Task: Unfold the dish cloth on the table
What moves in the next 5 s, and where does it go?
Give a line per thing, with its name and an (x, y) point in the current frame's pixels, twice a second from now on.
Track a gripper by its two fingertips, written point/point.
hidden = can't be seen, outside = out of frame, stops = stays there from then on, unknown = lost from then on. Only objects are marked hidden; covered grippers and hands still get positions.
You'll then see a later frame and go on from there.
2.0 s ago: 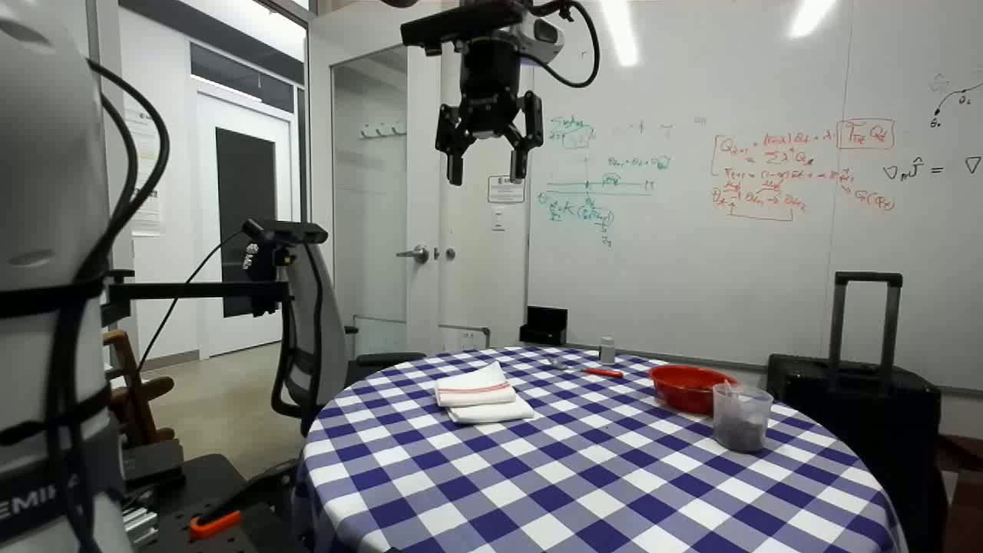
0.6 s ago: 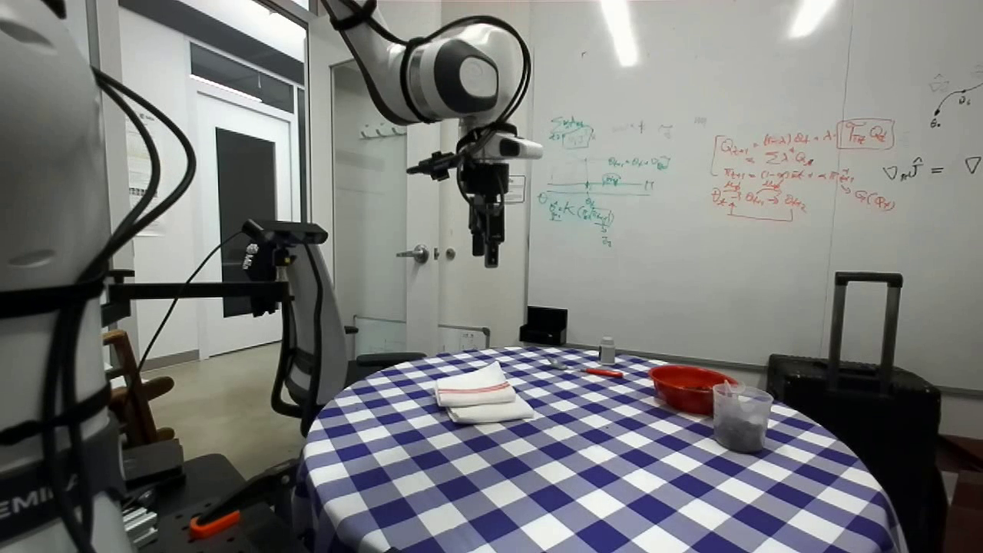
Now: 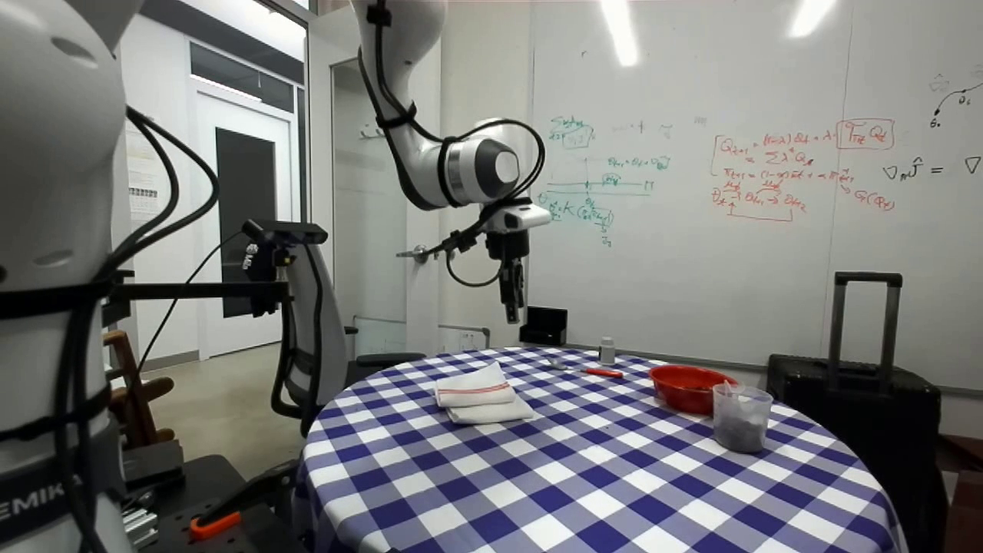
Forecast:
white dish cloth with red stripes: (482, 396) (482, 396) (482, 396) (482, 397) (481, 391) (473, 375) (459, 354) (469, 342) (482, 327) (498, 312) (488, 303)
gripper: (515, 323)/(519, 308) (493, 352)/(504, 341) (495, 368)/(507, 358) (496, 378)/(504, 373) (490, 369)/(491, 368) (463, 316)/(463, 316) (444, 272)/(444, 272) (477, 248)/(476, 248) (501, 218)/(500, 218) (515, 185)/(515, 185) (490, 176)/(490, 176)

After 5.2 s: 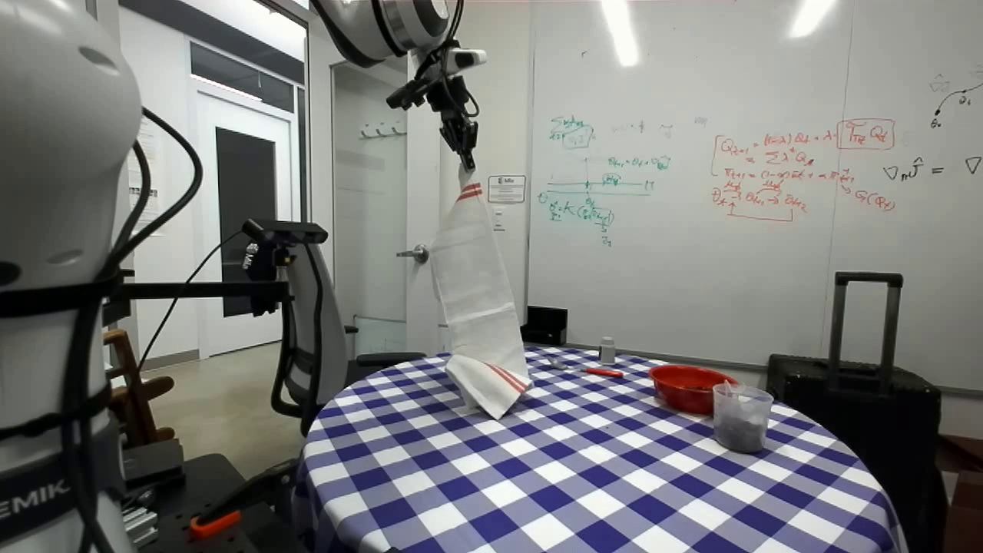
white dish cloth with red stripes: (479, 301) (451, 304) (423, 307) (419, 308) (466, 308) (527, 328) (567, 350) (610, 372) (657, 398) (673, 436) (657, 479)
gripper: (473, 171)/(472, 171) (427, 156)/(427, 156) (383, 158)/(382, 158) (418, 173)/(417, 173) (513, 163)/(512, 163) (582, 178)/(582, 178) (634, 227)/(634, 227) (691, 259)/(691, 259) (758, 291)/(758, 290) (823, 318)/(825, 313) (786, 344)/(795, 319)

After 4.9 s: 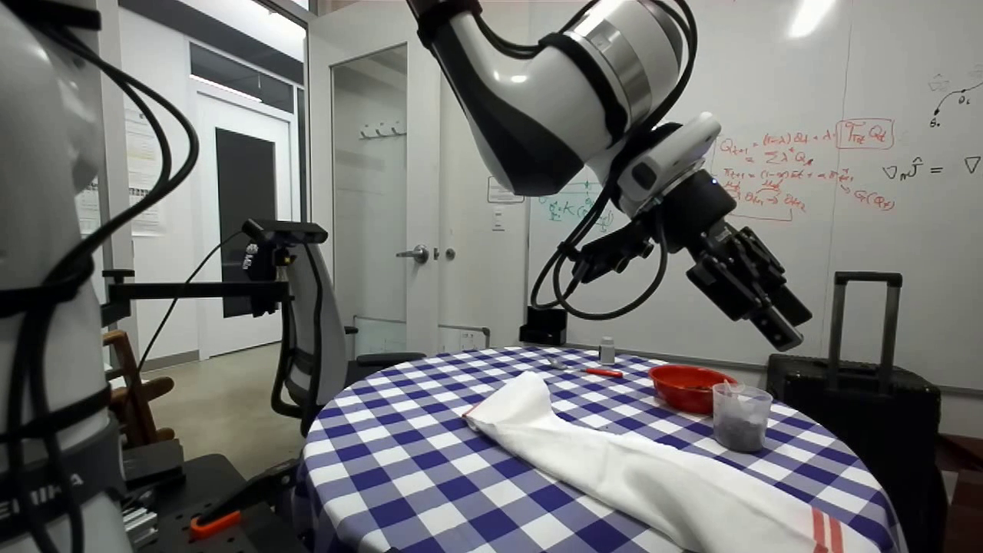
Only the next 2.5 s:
gripper: (793, 343)/(801, 320) (659, 349)/(676, 323) (529, 333)/(545, 315) (470, 310)/(476, 300) (480, 278)/(465, 279) (475, 265)/(440, 266)

